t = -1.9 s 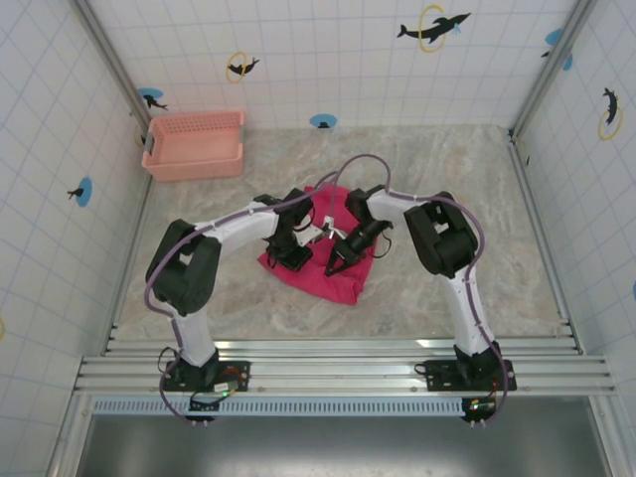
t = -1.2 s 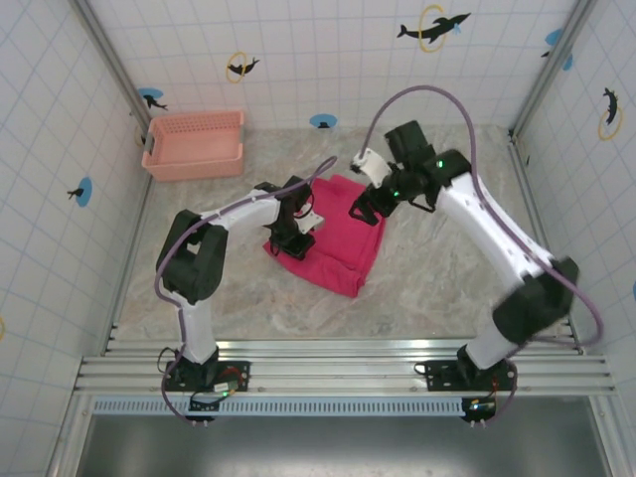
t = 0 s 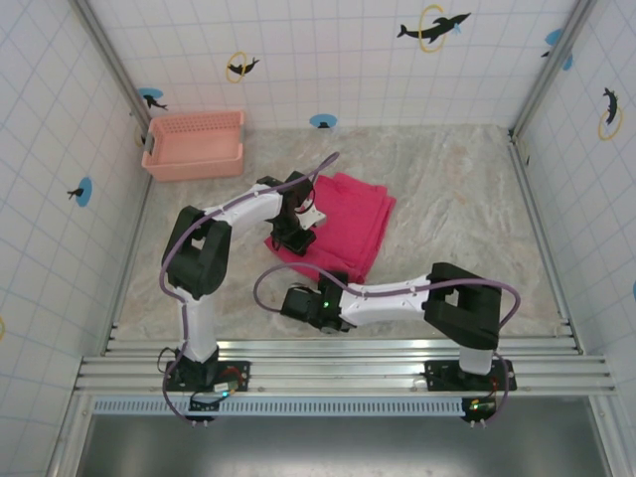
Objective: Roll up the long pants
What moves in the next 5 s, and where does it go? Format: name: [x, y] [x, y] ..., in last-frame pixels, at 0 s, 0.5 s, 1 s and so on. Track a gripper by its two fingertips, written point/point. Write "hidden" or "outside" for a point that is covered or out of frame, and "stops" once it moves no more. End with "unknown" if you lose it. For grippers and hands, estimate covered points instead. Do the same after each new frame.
magenta long pants: [336, 228] [335, 224] [331, 233] [336, 232] [343, 224] [346, 222] [347, 221] [349, 220] stops
robot's left gripper: [302, 255]/[303, 255] [302, 255]/[302, 255] [288, 240]/[304, 251] [269, 214]/[290, 227] [282, 223]/[302, 236] [299, 212]/[321, 223] [308, 208]/[325, 217] [308, 208]/[325, 217] [308, 208]/[325, 218] [305, 207]/[322, 217] [301, 205]/[322, 217]
robot's right gripper: [331, 305]/[334, 273] [334, 282]/[336, 273] [325, 283]/[327, 279] [324, 269]/[327, 268] [328, 248]/[330, 249] [327, 249]/[329, 250] [322, 246]/[332, 248] [312, 266]/[339, 242] [304, 275]/[325, 248] [318, 265]/[333, 244] [328, 261]/[334, 255]

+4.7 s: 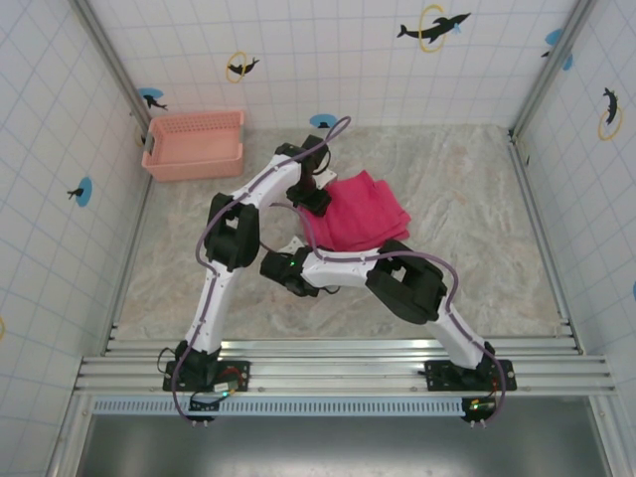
magenta long pants: [354, 216] [348, 217] [339, 222] [324, 228] [323, 226] [325, 225] [327, 224] [327, 222] [328, 223] [330, 224] [337, 237]
robot's left gripper: [306, 206]/[323, 217] [288, 198]/[313, 211] [267, 191]/[295, 204] [285, 206]/[311, 219] [289, 211]/[310, 224] [285, 213]/[307, 226] [285, 213]/[307, 226] [285, 213]/[306, 226] [281, 214]/[306, 228] [272, 207]/[298, 222] [256, 212]/[283, 230]
robot's right gripper: [326, 261]/[334, 251] [329, 261]/[335, 255] [313, 257]/[319, 256] [299, 257]/[303, 259] [302, 256]/[307, 260] [313, 268]/[338, 251] [299, 287]/[321, 263] [273, 265]/[298, 247] [292, 260]/[298, 256] [315, 256]/[320, 254] [336, 274]/[340, 275]

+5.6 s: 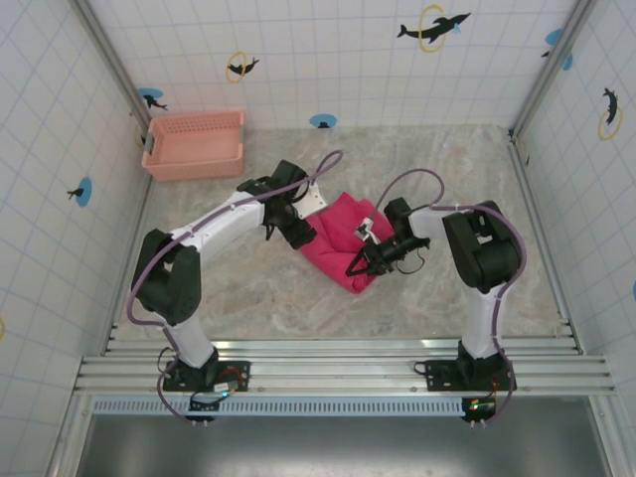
magenta long pants: [347, 241] [349, 238] [355, 234] [357, 230] [358, 228] [358, 224] [350, 233] [341, 240] [340, 242] [346, 243] [350, 243]
robot's left gripper: [292, 215]/[309, 240] [311, 217]/[323, 240] [315, 210]/[328, 232] [316, 209]/[328, 232] [316, 209]/[328, 232] [316, 207]/[329, 230] [301, 194]/[318, 221] [284, 191]/[304, 219] [291, 200]/[310, 226] [313, 193]/[330, 220] [315, 194]/[334, 220]
robot's right gripper: [348, 274]/[351, 276] [352, 271]/[355, 274] [362, 263]/[380, 264] [350, 282]/[373, 256] [339, 290]/[353, 262] [347, 264]/[352, 253] [345, 262]/[350, 256] [329, 258]/[332, 259] [334, 254]/[337, 256] stops

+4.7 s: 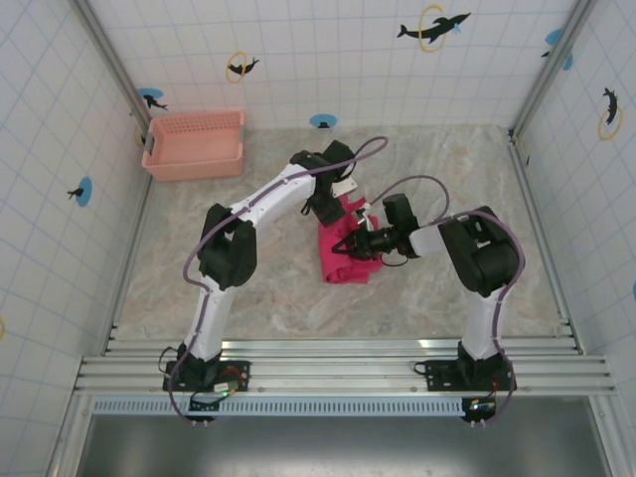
magenta long pants: [349, 243] [351, 243] [353, 243] [356, 243] [358, 243] [355, 243] [348, 241] [347, 239] [345, 234] [342, 228] [330, 222]
robot's left gripper: [313, 194]/[331, 220] [317, 194]/[336, 220] [335, 202]/[354, 225] [351, 203]/[370, 227] [351, 204]/[370, 228] [350, 202]/[368, 229] [347, 204]/[364, 231] [344, 207]/[362, 233] [343, 209]/[362, 234] [336, 211]/[356, 234] [317, 203]/[343, 218]
robot's right gripper: [334, 251]/[336, 254] [334, 251]/[336, 253] [339, 248]/[347, 255] [371, 255]/[398, 258] [384, 279]/[411, 287] [360, 257]/[383, 268] [345, 249]/[366, 263] [336, 256]/[354, 271] [334, 240]/[352, 257] [333, 240]/[334, 243] [327, 240]/[328, 242]

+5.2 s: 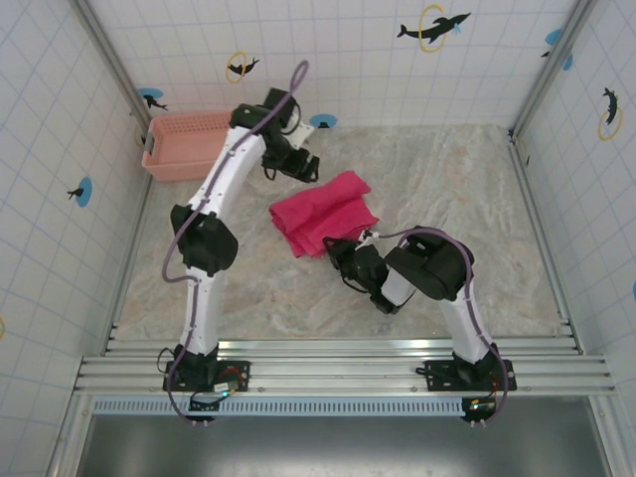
magenta long pants: [324, 214] [320, 207] [329, 208] [338, 208] [342, 209] [342, 209] [342, 209] [342, 209] [344, 206] [358, 211] [349, 216]
robot's left gripper: [289, 171]/[317, 182] [266, 205]/[292, 213] [270, 223]/[296, 233] [300, 261]/[325, 269] [342, 269]/[366, 276] [236, 180]/[268, 180] [240, 184]/[270, 183] [245, 188]/[274, 186] [247, 190]/[275, 189] [251, 195]/[278, 193] [301, 194]/[326, 196]
robot's right gripper: [327, 239]/[328, 241] [325, 238]/[325, 240] [346, 233]/[350, 235] [381, 205]/[401, 209] [369, 218]/[393, 212] [326, 248]/[351, 237] [298, 241]/[322, 227] [310, 246]/[330, 230] [322, 240]/[331, 232] [331, 229]/[338, 231] [326, 229]/[330, 233]

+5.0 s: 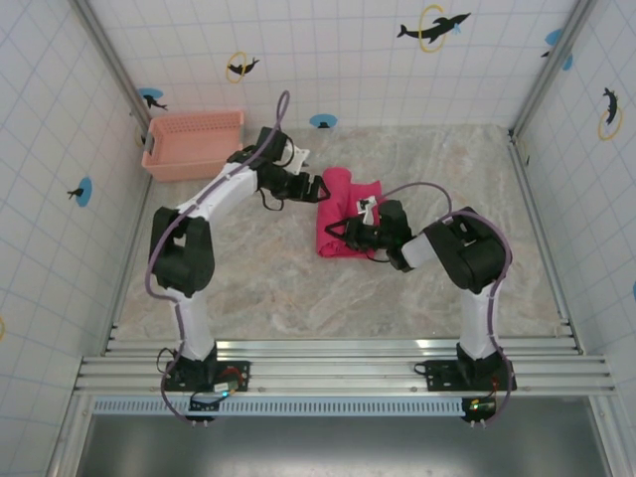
magenta long pants: [349, 216] [345, 220] [337, 226] [318, 233] [320, 230] [322, 227] [323, 225] [326, 227] [326, 223] stops
robot's left gripper: [302, 194]/[327, 196] [314, 207]/[339, 209] [322, 213]/[326, 213] [294, 225]/[301, 225] [294, 225]/[301, 225] [295, 225]/[301, 225] [297, 224]/[303, 224] [284, 223]/[307, 220] [272, 212]/[304, 217] [298, 229]/[325, 222] [318, 225]/[334, 215]
robot's right gripper: [326, 229]/[330, 234] [324, 234]/[327, 238] [323, 237]/[330, 241] [310, 279]/[333, 263] [286, 271]/[308, 249] [296, 262]/[313, 240] [311, 250]/[316, 240] [322, 255]/[331, 245] [328, 236]/[337, 238] [323, 233]/[328, 238] [322, 234]/[326, 238]

